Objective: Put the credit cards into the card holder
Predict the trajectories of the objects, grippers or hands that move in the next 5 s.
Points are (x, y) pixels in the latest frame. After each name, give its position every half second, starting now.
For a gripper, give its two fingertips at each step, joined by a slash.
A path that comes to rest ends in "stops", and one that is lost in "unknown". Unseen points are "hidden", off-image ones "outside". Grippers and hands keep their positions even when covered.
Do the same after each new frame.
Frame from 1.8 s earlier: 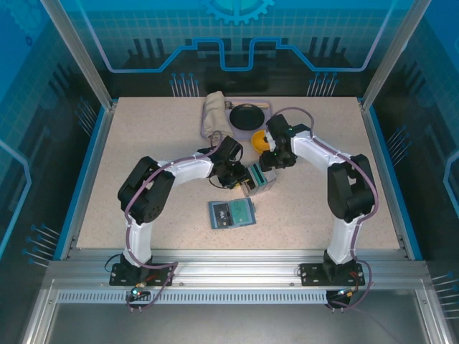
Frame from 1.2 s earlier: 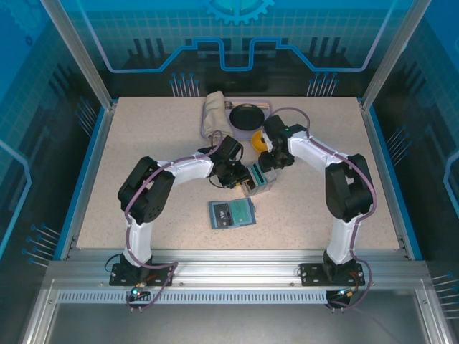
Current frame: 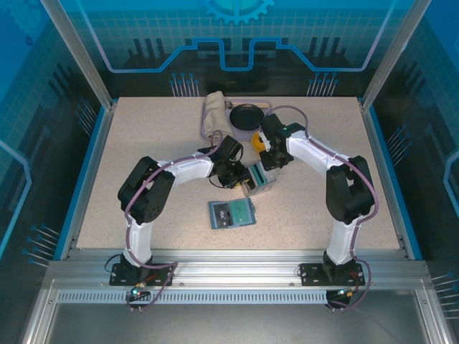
white credit card: (267, 172) (267, 171) (267, 171) (267, 171) (266, 170) (262, 176) (252, 194) (252, 205) (251, 208) (248, 206) (242, 206)
robot's left gripper: (241, 184)/(246, 181) (241, 184)/(246, 181) (241, 184)/(246, 181) (241, 184)/(246, 181) (240, 183)/(247, 179) (231, 183)/(242, 177) (214, 202)/(225, 195) (206, 212)/(216, 206) (209, 216)/(215, 212) (210, 216)/(213, 214) (214, 215)/(217, 213)
robot's right gripper: (269, 166)/(275, 164) (270, 164)/(275, 163) (271, 162)/(275, 161) (268, 161)/(268, 161) (266, 159)/(266, 159) (266, 171)/(266, 171) (254, 192)/(254, 192) (256, 203)/(256, 203) (253, 204)/(253, 204) (251, 203)/(251, 203) (242, 200)/(242, 200)

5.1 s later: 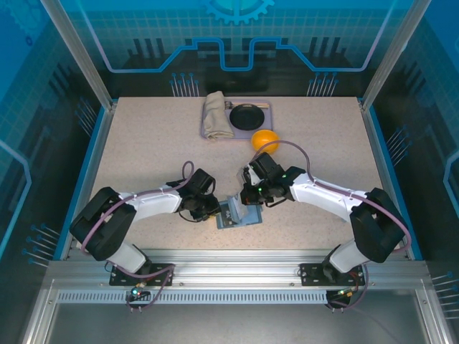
white credit card: (241, 206) (247, 200) (250, 198) (242, 208) (240, 211) (240, 211) (238, 213) (236, 214) (230, 214) stops
robot's right gripper: (243, 200)/(243, 200) (254, 199)/(254, 199) (250, 199)/(250, 199) (246, 206)/(246, 206) (243, 206)/(243, 206) (244, 207)/(244, 207) (244, 208)/(244, 208) (242, 209)/(242, 209) (235, 209)/(236, 210) (238, 213)/(240, 213) (235, 214)/(237, 214)

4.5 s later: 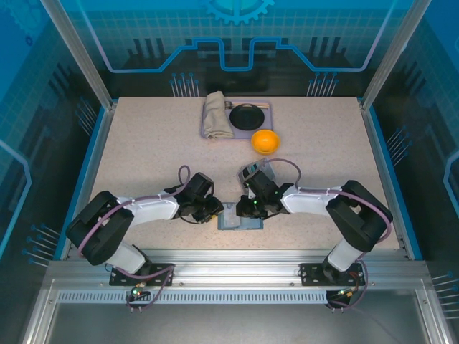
robot's left gripper: (217, 214)/(221, 211) (216, 214)/(221, 211) (215, 208)/(222, 204) (226, 213)/(230, 211) (224, 212)/(230, 209) (215, 203)/(224, 198) (207, 204)/(217, 198) (207, 204)/(216, 198) (207, 204)/(216, 198) (207, 204)/(217, 198) (212, 199)/(221, 191)
robot's right gripper: (238, 213)/(240, 213) (235, 214)/(237, 214) (242, 215)/(245, 215) (247, 213)/(250, 213) (250, 174)/(256, 173) (247, 174)/(254, 171) (246, 177)/(254, 172) (249, 174)/(256, 169) (251, 172)/(253, 171) (252, 169)/(252, 169) (256, 165)/(256, 165)

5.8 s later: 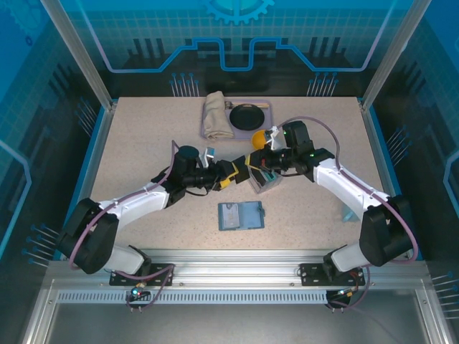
black credit card: (241, 169) (242, 169) (239, 175) (232, 196) (232, 209) (235, 211) (240, 214) (242, 215) (247, 215) (250, 216) (251, 216)
robot's left gripper: (233, 178)/(238, 171) (236, 174)/(237, 172) (236, 172)/(236, 172) (228, 198)/(228, 198) (228, 210)/(228, 210) (230, 211)/(230, 211) (234, 216)/(234, 216) (234, 218)/(234, 218) (240, 217)/(240, 217) (244, 218)/(245, 217) (245, 218)/(247, 217)
robot's right gripper: (247, 163)/(247, 163) (248, 162)/(248, 162) (249, 166)/(250, 166) (250, 193)/(263, 195) (250, 210)/(265, 210) (255, 211)/(264, 211) stops

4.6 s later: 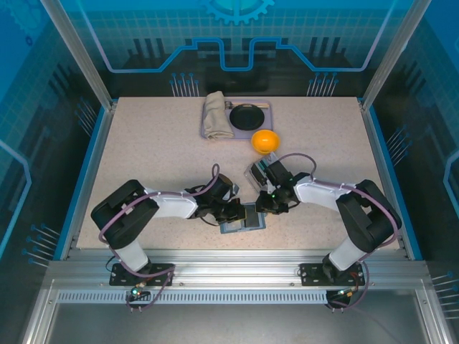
robot's left gripper: (244, 218)/(245, 218) (245, 218)/(247, 217) (240, 214)/(246, 212) (233, 200)/(241, 196) (235, 192)/(243, 187) (232, 192)/(241, 187) (226, 190)/(235, 182) (224, 191)/(233, 183) (221, 193)/(231, 185) stops
robot's right gripper: (258, 211)/(263, 212) (259, 210)/(263, 212) (257, 196)/(266, 198) (263, 165)/(272, 164) (268, 154)/(284, 153) (260, 168)/(273, 170) (253, 163)/(264, 160) (249, 174)/(257, 170) (250, 178)/(257, 173) (252, 174)/(259, 169) (254, 173)/(258, 170)

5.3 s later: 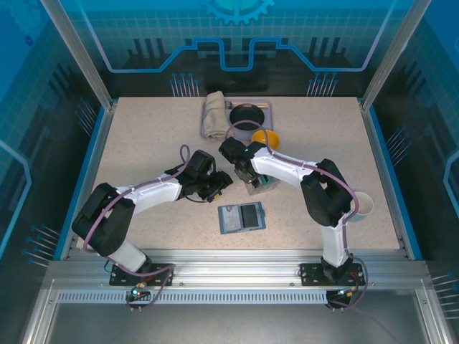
robot's right gripper: (254, 172)/(258, 169) (253, 175)/(260, 170) (255, 175)/(262, 170) (257, 172)/(262, 169) (259, 170)/(260, 169) (258, 171)/(264, 167) (258, 174)/(263, 172) (246, 182)/(251, 179) (246, 183)/(254, 178) (248, 180)/(255, 174) (250, 178)/(255, 174)

